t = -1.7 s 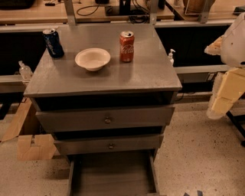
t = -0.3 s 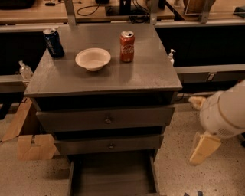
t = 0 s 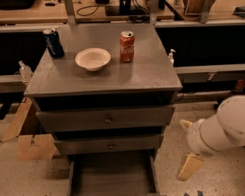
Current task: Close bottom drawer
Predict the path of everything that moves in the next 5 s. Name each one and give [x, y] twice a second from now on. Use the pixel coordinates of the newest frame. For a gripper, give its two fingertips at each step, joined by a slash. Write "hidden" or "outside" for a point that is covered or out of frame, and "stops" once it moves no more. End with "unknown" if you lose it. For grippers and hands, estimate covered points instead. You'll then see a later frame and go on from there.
white robot gripper with yellow fingers: [180, 121]/[180, 179] [176, 121]/[172, 173] [169, 134]/[164, 177] [162, 155]/[157, 187] [155, 176]/[150, 194] [146, 194]/[146, 194] [145, 194]/[146, 194] outside outside outside outside

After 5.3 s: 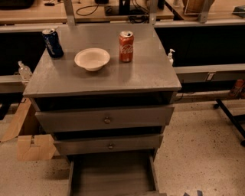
gray wooden drawer: [114, 175] [114, 174] [113, 173] [113, 172] [112, 171] [111, 169] [111, 167] [111, 165] stops
white robot gripper with yellow fingers: outside outside [136, 194]/[137, 194] [131, 193]/[131, 194] [126, 190]/[126, 193] [124, 184]/[125, 187] [122, 179]/[123, 181] [120, 174]/[120, 177] [119, 173]/[119, 175] [119, 172]/[119, 176] [119, 171]/[117, 176]

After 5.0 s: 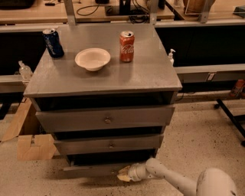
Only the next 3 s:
white robot gripper with yellow fingers: [119, 171]/[117, 176] [121, 169]/[117, 186] [121, 168]/[118, 189] [121, 169]/[116, 182] [119, 171]/[120, 173] [122, 167]/[123, 170] [125, 163]/[126, 166]

